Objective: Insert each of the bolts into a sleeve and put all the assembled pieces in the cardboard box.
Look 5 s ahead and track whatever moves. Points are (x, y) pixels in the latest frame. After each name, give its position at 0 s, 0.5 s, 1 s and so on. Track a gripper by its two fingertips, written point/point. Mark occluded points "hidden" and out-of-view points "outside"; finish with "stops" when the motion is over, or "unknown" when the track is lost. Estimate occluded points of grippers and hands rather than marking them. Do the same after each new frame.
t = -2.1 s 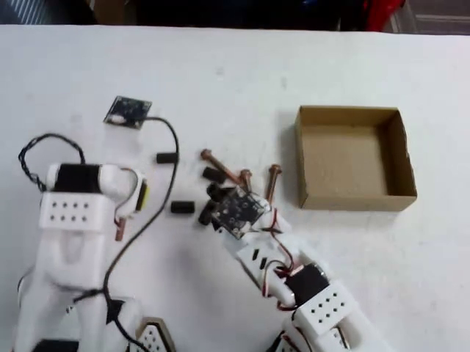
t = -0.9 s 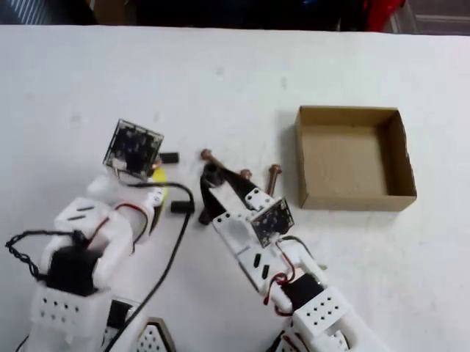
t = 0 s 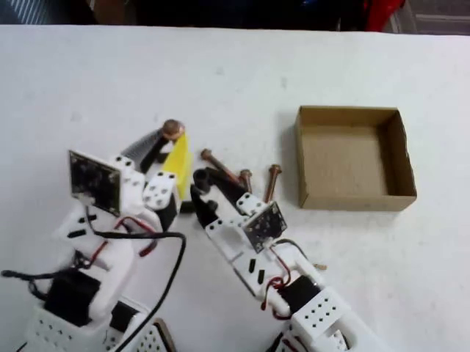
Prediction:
copper bolt: (174, 135) (190, 146) (192, 153) (193, 159) (198, 169) (200, 172) (201, 176) (202, 180) (210, 186) (236, 191) (274, 177)
black sleeve: (202, 180) (202, 180) (202, 180) (202, 180) (202, 181) (202, 182) (202, 183) (202, 183) (210, 184) (236, 191) (275, 176)
left gripper: (166, 130)/(184, 132) (181, 140)/(201, 142) (184, 146)/(203, 149) (185, 153)/(204, 155) (191, 164)/(209, 168) (192, 166)/(217, 172) (192, 165)/(224, 175) (186, 155)/(225, 172) (158, 137)/(181, 144) (131, 141)/(134, 142) (111, 151)/(114, 152)
right gripper: (192, 184)/(209, 169) (192, 184)/(209, 169) (192, 184)/(209, 169) (192, 184)/(209, 169) (192, 186)/(209, 171) (192, 186)/(209, 172) (192, 186)/(209, 172) (192, 186)/(209, 172) (200, 186)/(217, 175) (228, 196)/(243, 187) (266, 182)/(281, 176)

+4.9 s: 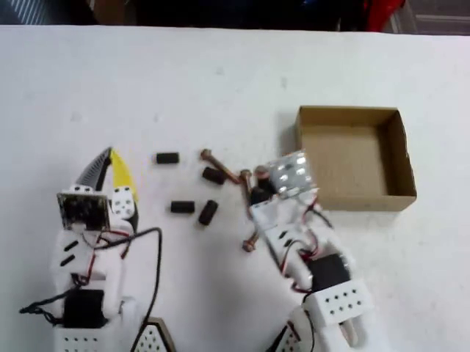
copper bolt: (263, 182) (319, 155) (320, 147) (320, 151) (320, 156) (320, 157) hidden (320, 157) stops
black sleeve: (264, 182) (319, 154) (319, 140) hidden hidden (319, 149) hidden (319, 149) stops
left gripper: (110, 147)/(113, 149) (114, 165)/(117, 166) (116, 169)/(119, 169) (116, 169)/(119, 169) (116, 169)/(119, 169) (115, 169)/(118, 169) (105, 170)/(108, 171) (101, 174)/(104, 175) stops
right gripper: (255, 188)/(269, 181) (311, 158)/(325, 154) (314, 143)/(327, 141) (313, 146)/(327, 144) (313, 150)/(327, 148) (308, 146)/(329, 143) (263, 156)/(282, 148) (223, 167)/(239, 156) (216, 172)/(232, 160) (208, 176)/(224, 163) (206, 179)/(221, 165)

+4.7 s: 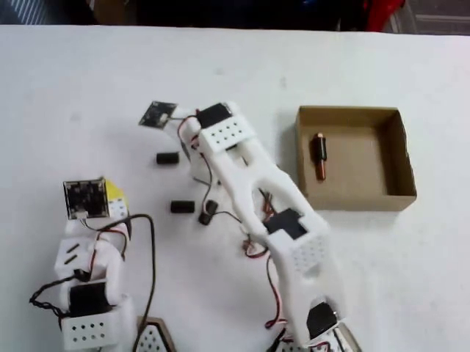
right gripper: (206, 178)/(221, 164) (207, 180)/(221, 166) (208, 182)/(221, 167) (209, 183)/(221, 167) (208, 182)/(220, 167) (209, 182)/(219, 168) (210, 181)/(217, 169) (208, 178)/(216, 167) (206, 175)/(214, 164) (212, 166)/(222, 155) (230, 156)/(242, 146)

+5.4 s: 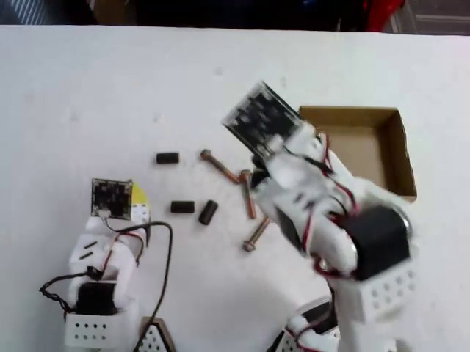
copper bolt: (221, 166) (221, 166) (221, 166) (221, 166) (221, 166) hidden (221, 166) (221, 166) (217, 169) (205, 175) (199, 178)
left gripper: (129, 180)/(133, 181) (137, 196)/(141, 197) (143, 197)/(147, 198) (150, 186)/(154, 187) (189, 172)/(195, 174) (205, 160)/(218, 161) (201, 159)/(237, 150) (200, 160)/(233, 150) (200, 163)/(222, 155) (196, 167)/(206, 162) (193, 168)/(202, 165)
right gripper: (261, 164)/(276, 154) (289, 197)/(304, 189) (284, 194)/(300, 186) (288, 185)/(304, 179) (286, 194)/(303, 187) stops

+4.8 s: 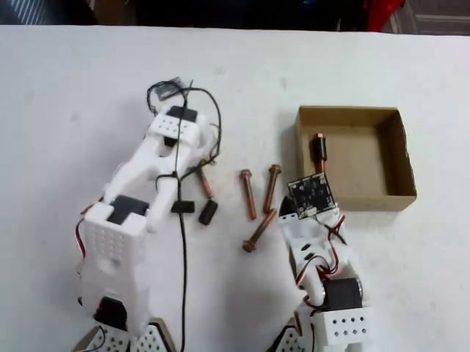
black sleeve: (295, 190) (295, 190) (295, 190) (272, 195) (239, 202) (215, 201) (200, 198) (200, 194) (200, 194) hidden hidden
copper bolt: (203, 177) (193, 180) (190, 163) (180, 158) (148, 173) (145, 155) (157, 141) (184, 145) (193, 161) (196, 170) (199, 181)
left gripper: (195, 167)/(204, 164) (189, 169)/(198, 168) (187, 151)/(196, 152) (178, 144)/(188, 146) (145, 159)/(156, 161) (139, 147)/(153, 149) (149, 136)/(166, 139) (175, 139)/(193, 143) (184, 154)/(203, 160) (186, 160)/(210, 169) (187, 166)/(225, 183)
right gripper: (286, 197)/(303, 189) (286, 197)/(303, 189) (286, 197)/(303, 189) (263, 199)/(280, 191) (231, 206)/(245, 194) (205, 205)/(221, 193) (189, 202)/(206, 189) stops

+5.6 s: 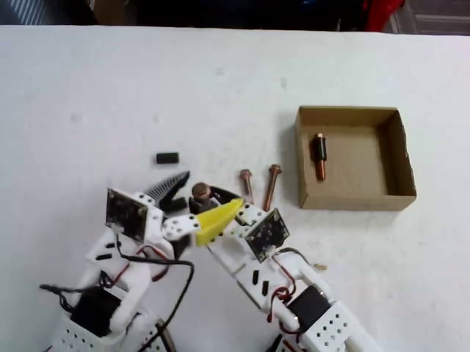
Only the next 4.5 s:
copper bolt: (320, 157) (320, 157) (320, 157) (320, 157) (320, 157) (320, 157) (320, 157) (313, 157) (308, 157) (306, 157)
black sleeve: (319, 149) (319, 149) (319, 149) (319, 149) (319, 149) (319, 149) (319, 149) (312, 149) (306, 149) (305, 149)
black sleeve: (202, 197) (214, 193) (226, 190) (277, 187) (330, 170) (352, 147) hidden hidden (320, 152) (318, 153)
copper bolt: (202, 195) (214, 192) (226, 189) (277, 187) (330, 169) (351, 151) (350, 160) (332, 158) (322, 158) (322, 158)
left gripper: (189, 172)/(243, 199) (139, 168)/(204, 181) (89, 164)/(164, 162) (92, 179)/(131, 178) (109, 195)/(118, 195) (112, 202)/(117, 202) stops
right gripper: (189, 198)/(208, 186) (202, 195)/(221, 184) (216, 191)/(233, 182) (266, 189)/(284, 182) (319, 169)/(339, 169) (343, 149)/(358, 149) (344, 152)/(358, 153) (326, 152)/(340, 152) (314, 151)/(332, 149) (313, 148)/(336, 145)

